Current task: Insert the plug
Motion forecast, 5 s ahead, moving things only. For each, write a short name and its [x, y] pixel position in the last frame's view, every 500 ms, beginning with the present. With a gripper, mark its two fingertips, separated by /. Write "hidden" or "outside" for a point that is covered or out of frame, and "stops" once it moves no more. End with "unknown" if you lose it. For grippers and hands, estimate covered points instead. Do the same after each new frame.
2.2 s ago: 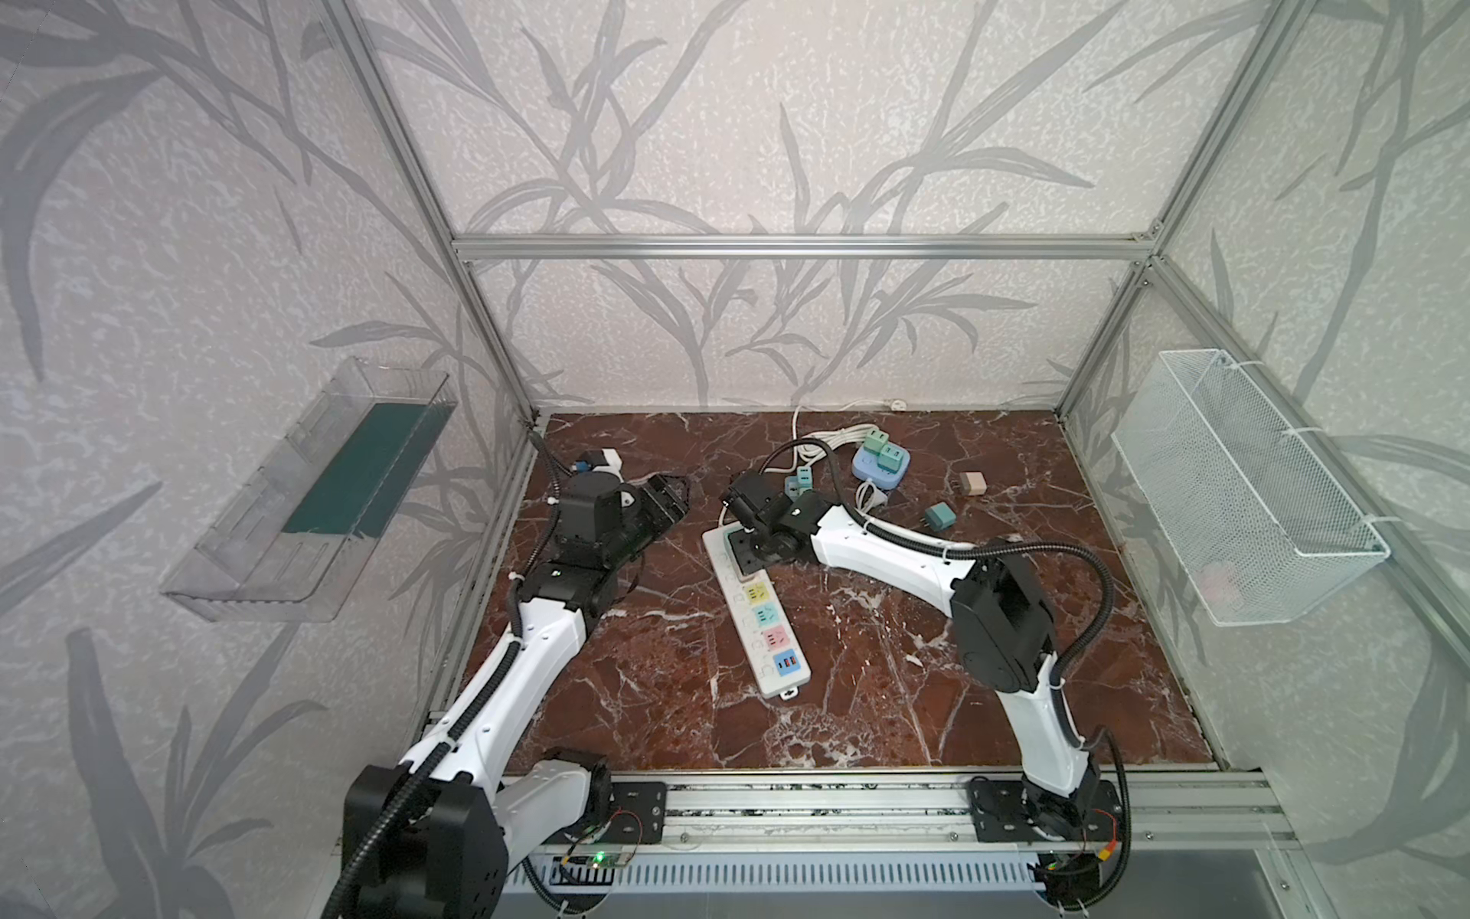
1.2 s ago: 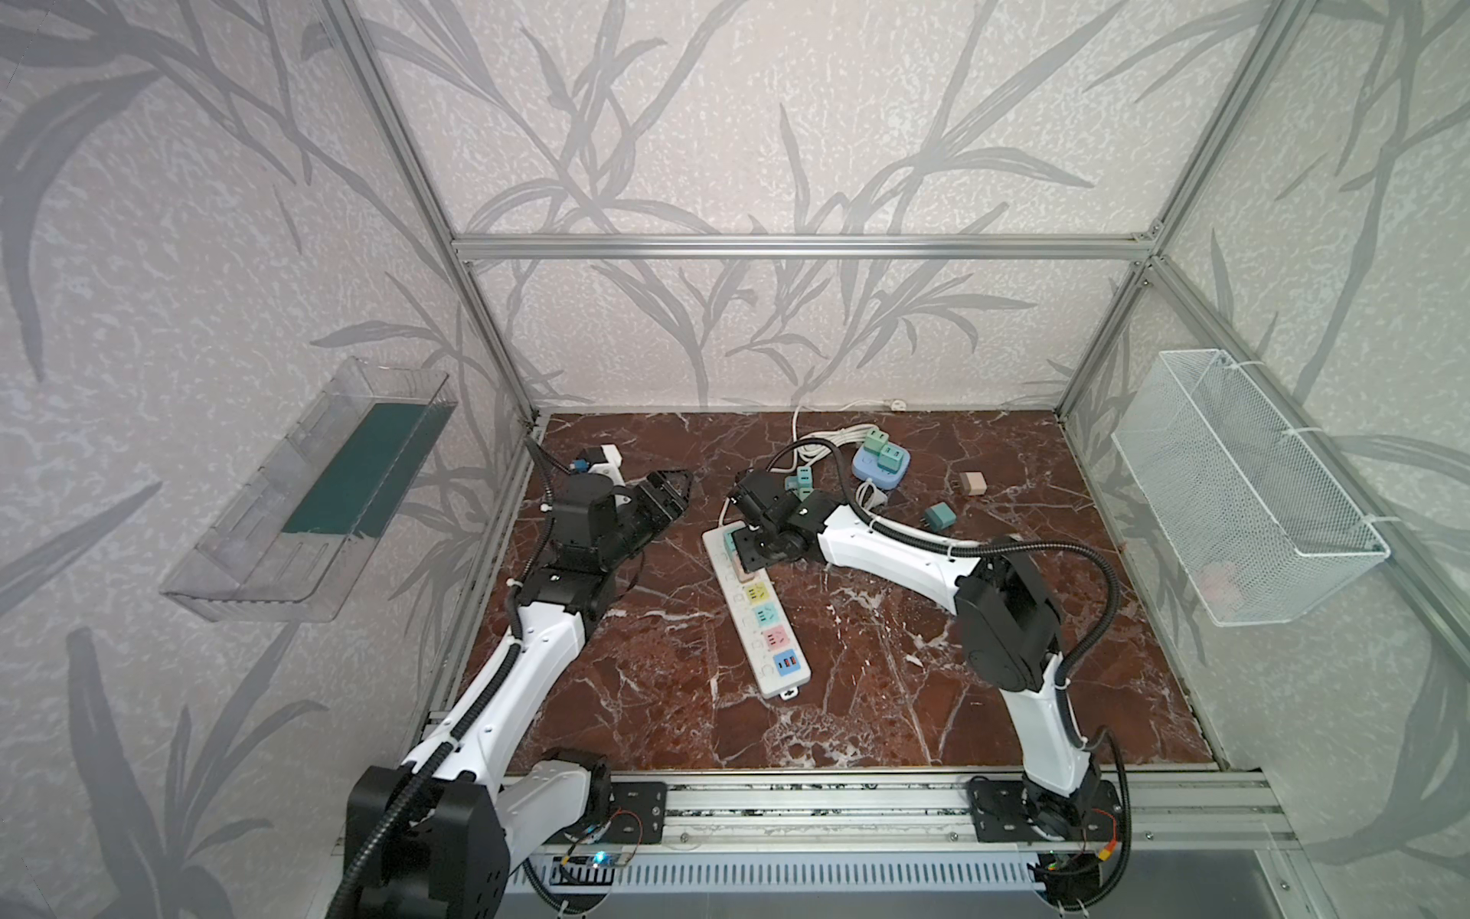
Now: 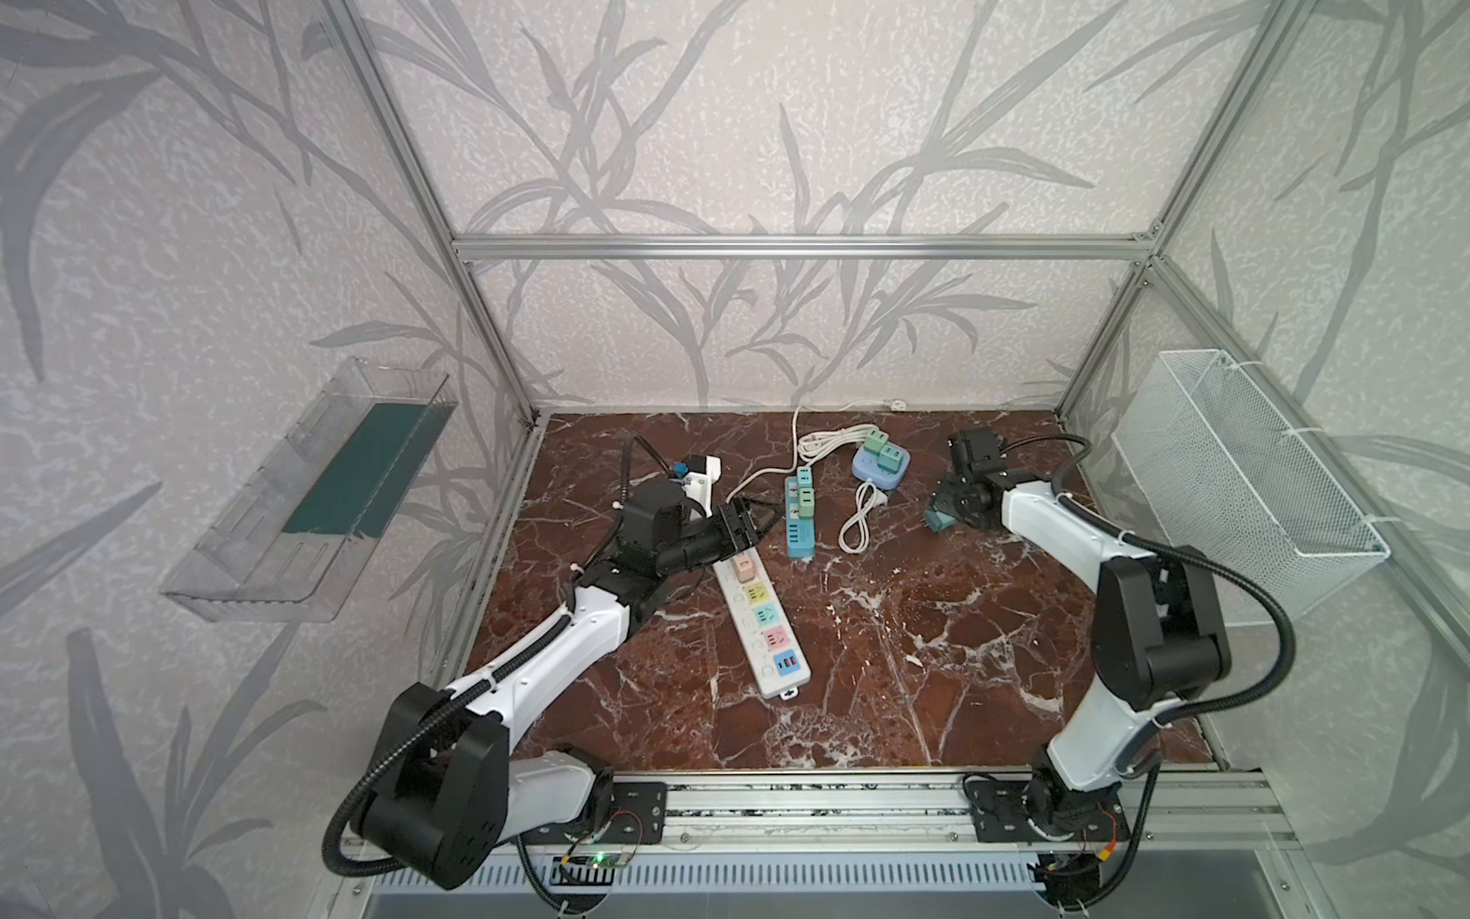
teal plug: [939, 517] [939, 517] [935, 520] [935, 524] [935, 524] [936, 528] [933, 535] hidden hidden [852, 627] hidden
robot's left gripper: [759, 522]/[781, 509] [757, 522]/[780, 511] [753, 520]/[776, 509] [753, 520]/[776, 508] [753, 520]/[776, 508] [753, 520]/[775, 508] [752, 519]/[774, 507] [751, 516]/[773, 505] [749, 518]/[773, 508] [730, 516]/[769, 502] [797, 553]/[829, 562]
robot's right gripper: [940, 496]/[983, 514] [926, 490]/[963, 510] [928, 504]/[954, 520] [930, 510]/[956, 525] [929, 515]/[955, 527] [931, 520]/[952, 528] [915, 540]/[938, 545] [866, 627]/[892, 629] [844, 633]/[879, 643] [870, 594]/[907, 605] [936, 595]/[968, 605]

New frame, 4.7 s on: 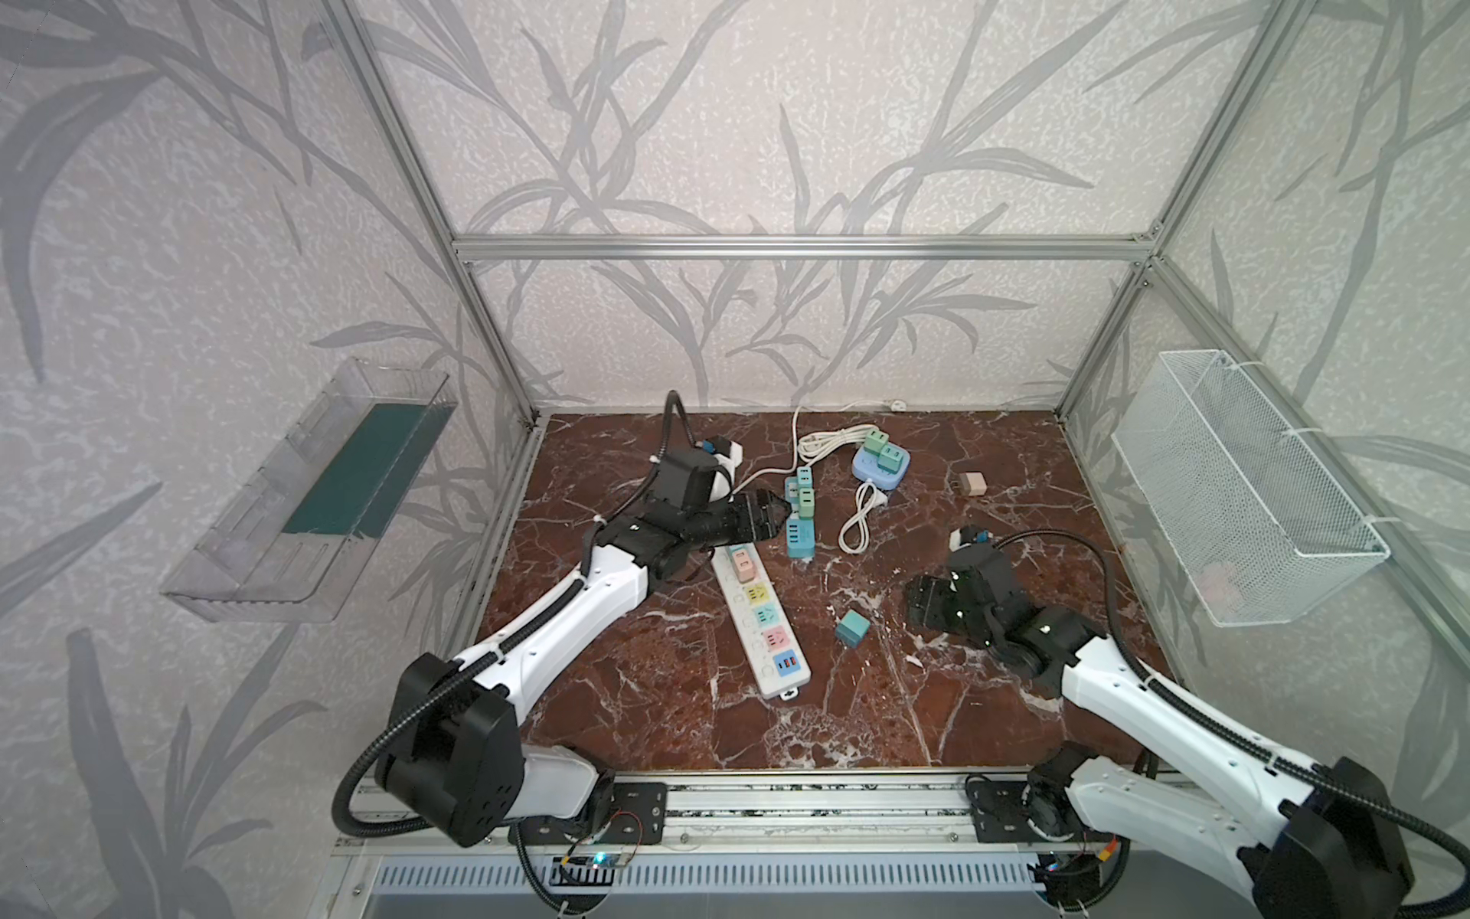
teal plug: [852, 627] hidden hidden hidden hidden hidden [893, 619] [897, 621] [898, 610] [835, 598] [779, 593]
robot's left gripper: [753, 516]/[792, 509] [817, 584]/[852, 600] [838, 619]/[868, 643] [839, 623]/[863, 642] [836, 630]/[854, 645] [870, 613]/[887, 631] [889, 616]/[903, 637] [889, 615]/[902, 637] [882, 601]/[902, 632] [769, 505]/[823, 524] [616, 507]/[658, 481]
robot's right gripper: [905, 590]/[948, 600] [938, 597]/[974, 610] [934, 599]/[968, 613] [932, 599]/[962, 612] [935, 600]/[962, 610] [934, 583]/[951, 586] [891, 601]/[914, 599] [882, 618]/[901, 616] [883, 612]/[894, 612] [851, 568]/[864, 565] [756, 580]/[770, 574]

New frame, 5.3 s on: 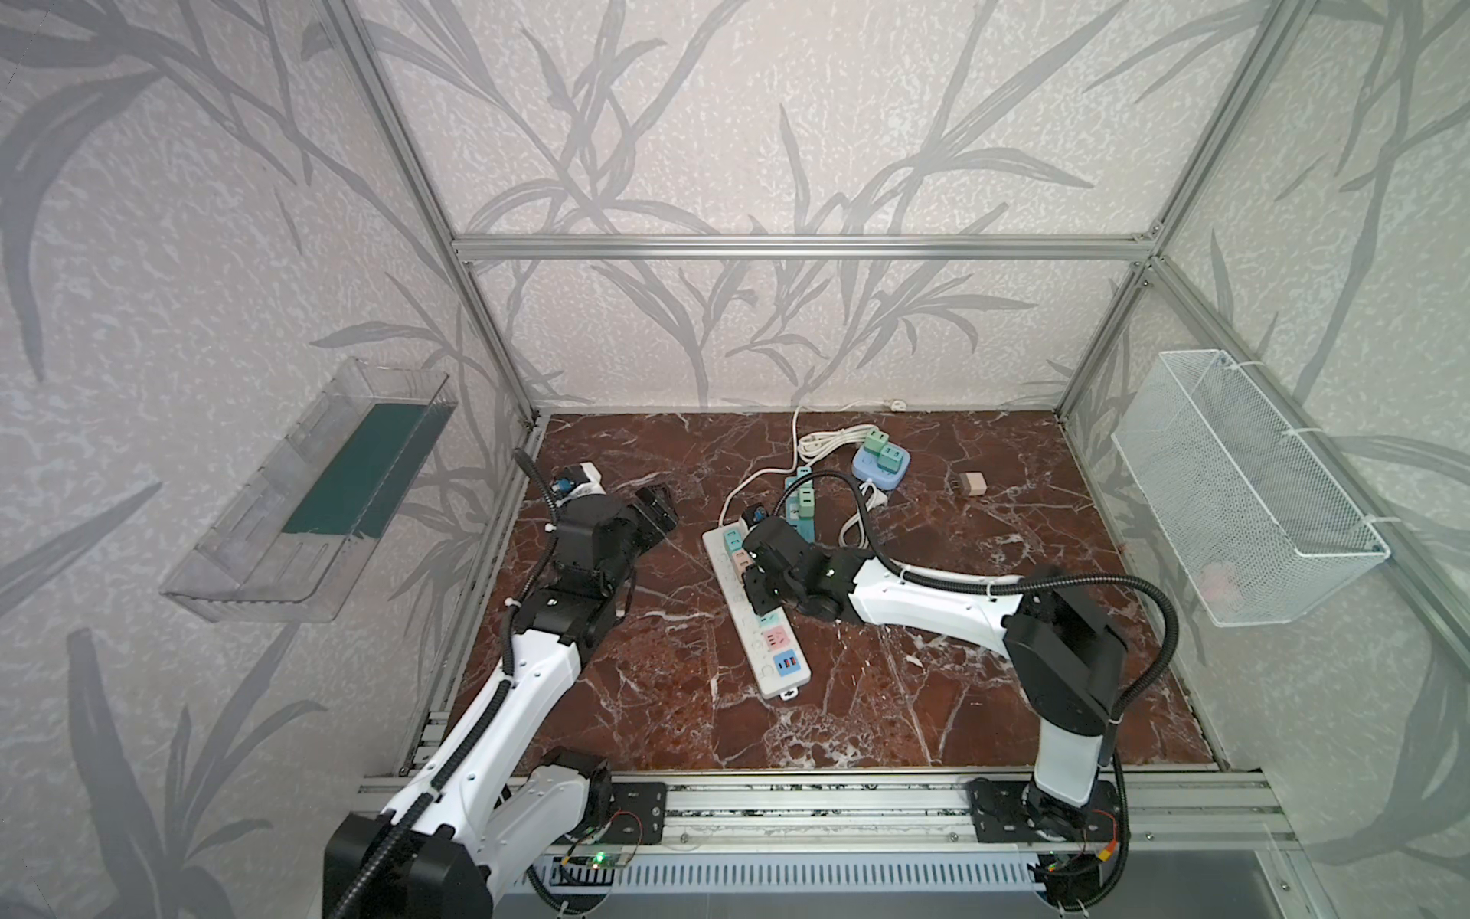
robot's left gripper: [628, 514]/[665, 487] [632, 511]/[667, 484] [631, 510]/[666, 483] [631, 510]/[666, 483] [631, 510]/[666, 483] [630, 509]/[665, 482] [628, 509]/[663, 481] [628, 508]/[663, 481] [638, 506]/[671, 480] [673, 498]/[700, 476] [679, 497]/[705, 476]
robot's right gripper: [748, 578]/[762, 572] [745, 579]/[759, 573] [745, 580]/[759, 574] [744, 583]/[758, 578] [743, 586]/[757, 580] [744, 596]/[770, 586] [741, 573]/[770, 560] [754, 572]/[781, 561] [790, 548]/[825, 538] [945, 464]/[987, 479] [957, 456]/[992, 476]

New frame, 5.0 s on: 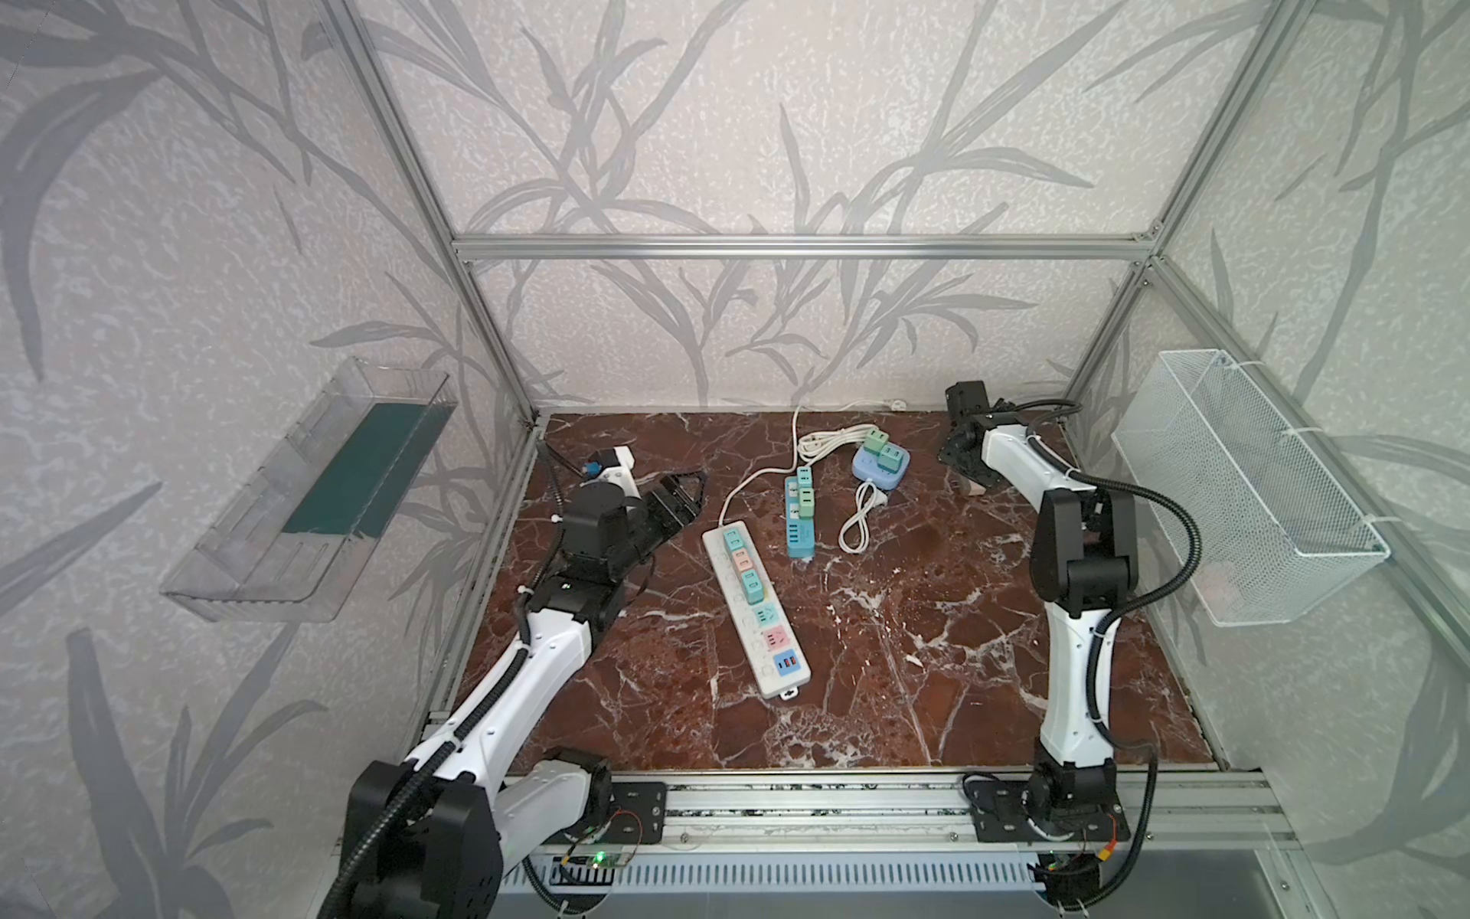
pinkish-beige plug: [972, 482] [972, 482] hidden hidden hidden hidden hidden hidden hidden [900, 625] [900, 625]
robot's left gripper: [679, 497]/[705, 476] [683, 499]/[709, 478] [684, 500]/[709, 479] [685, 500]/[710, 479] [685, 500]/[710, 479] [678, 494]/[705, 474] [686, 497]/[713, 478] [686, 500]/[714, 481] [685, 502]/[714, 484] [680, 493]/[712, 476] [694, 492]/[734, 473]
robot's right gripper: [957, 456]/[992, 476] [967, 462]/[1001, 484] [964, 477]/[998, 497] [972, 483]/[993, 498] [963, 485]/[981, 496] [905, 554]/[929, 559] [905, 625]/[929, 631] [895, 615]/[930, 629] [876, 613]/[908, 630] [910, 607]/[945, 619] [929, 590]/[957, 604]

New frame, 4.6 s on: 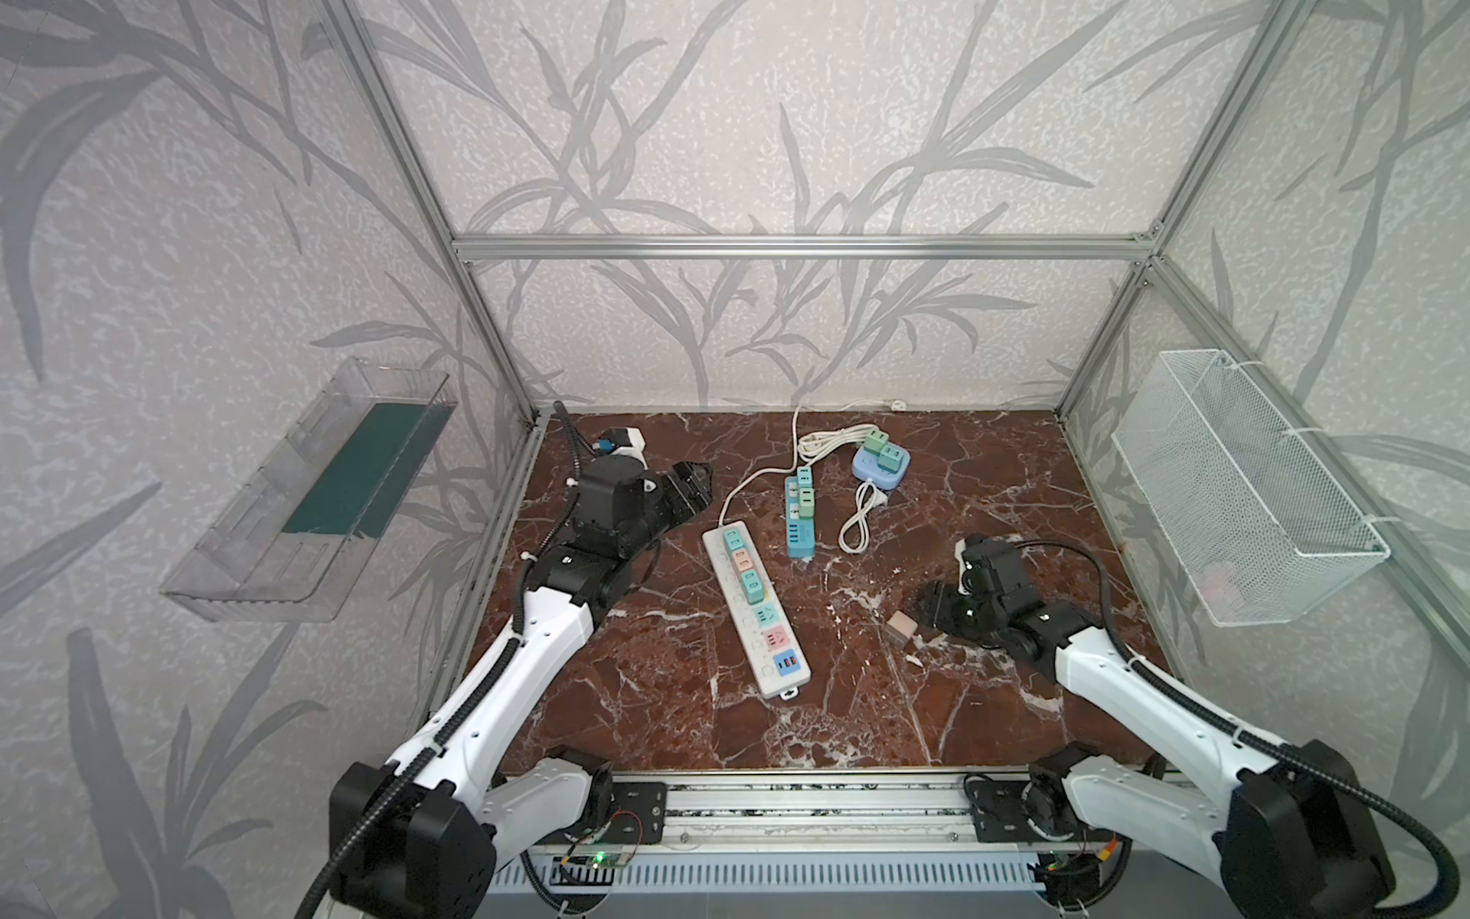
robot's left gripper: [676, 489]/[712, 469] [718, 493]/[762, 482] [827, 533]/[872, 554] [882, 591]/[917, 621] [882, 614]/[912, 641] [884, 625]/[907, 645] [872, 631]/[890, 647] [888, 597]/[904, 616] [890, 603]/[904, 626] [889, 607]/[903, 630] [880, 599]/[902, 634]
robot's right gripper: [915, 602]/[947, 613] [930, 592]/[958, 606] [953, 586]/[981, 599] [981, 590]/[1011, 605] [982, 591]/[1013, 607] [983, 590]/[1014, 607] [981, 593]/[1011, 609] [939, 562]/[962, 566] [886, 604]/[910, 599] [883, 614]/[900, 609] [884, 615]/[896, 611]

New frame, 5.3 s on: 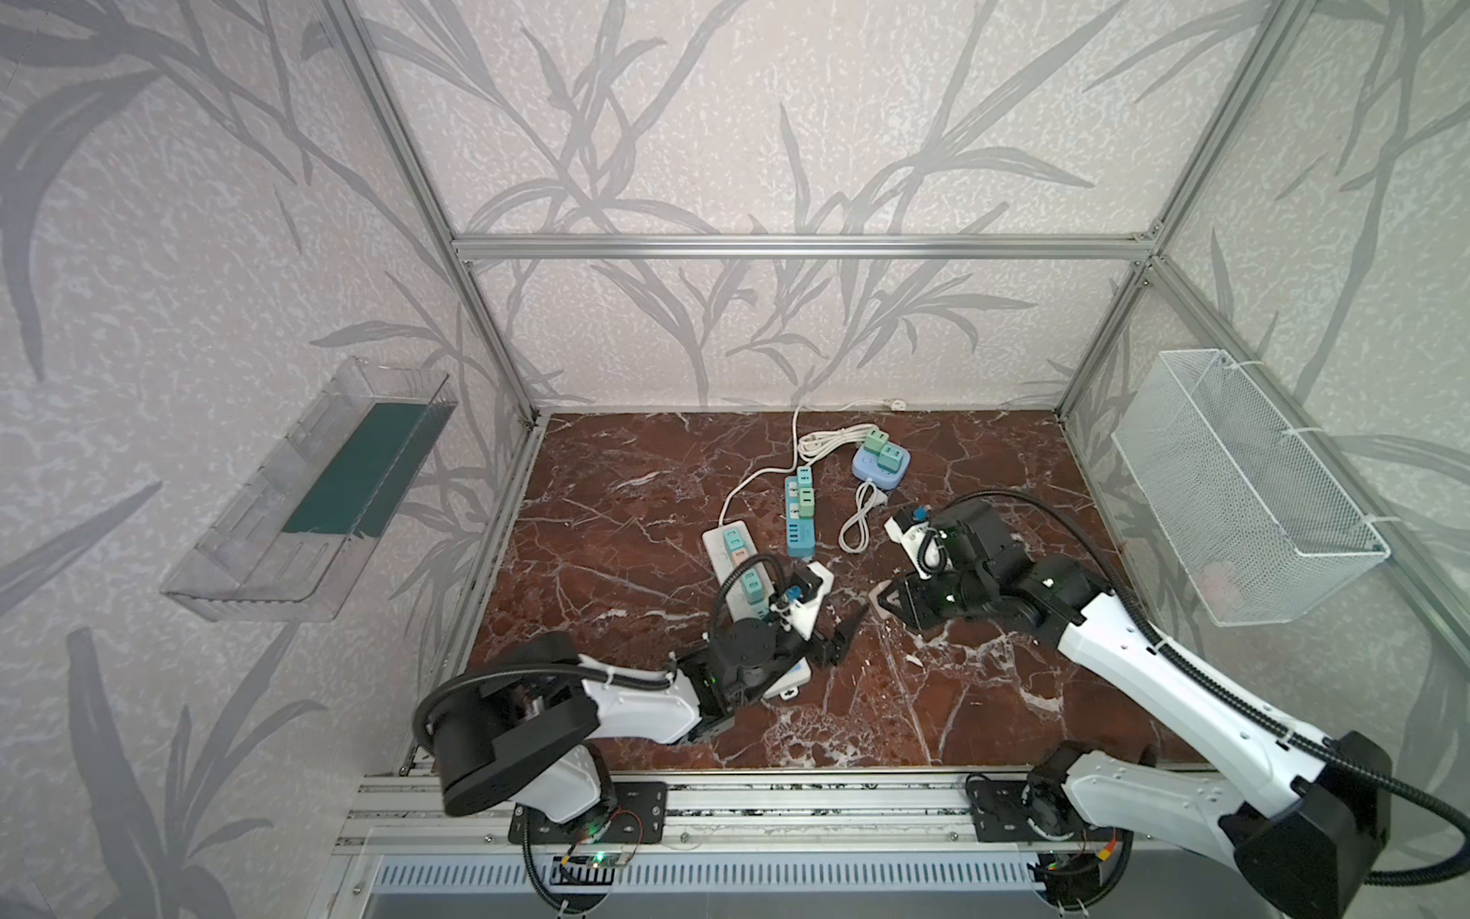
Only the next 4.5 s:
white power strip: [756, 609] [756, 609] [756, 609] [756, 609] [756, 609] [756, 609] [756, 609] [754, 607] [746, 594] [743, 569]
teal plug: [751, 586] [751, 586] [751, 586] hidden hidden hidden hidden hidden hidden [740, 535]
pink plug: [744, 563] [744, 563] [744, 563] [744, 563] [744, 563] [744, 563] hidden hidden hidden [730, 517]
robot's left gripper: [827, 571]/[866, 603] [678, 531]/[713, 514] [662, 571]/[690, 546] [658, 574]/[685, 549] [660, 572]/[685, 546] [661, 571]/[686, 546] [662, 571]/[687, 546] [660, 570]/[685, 544] [649, 568]/[673, 543] [641, 568]/[665, 541]
robot's right gripper: [879, 602]/[892, 597] [807, 606]/[821, 599] [764, 604]/[778, 597] [755, 611]/[770, 605] [754, 607]/[769, 601] [757, 611]/[771, 604] [753, 613]/[767, 606] [754, 613]/[768, 607] [738, 589]/[753, 584] [744, 560]/[757, 555]

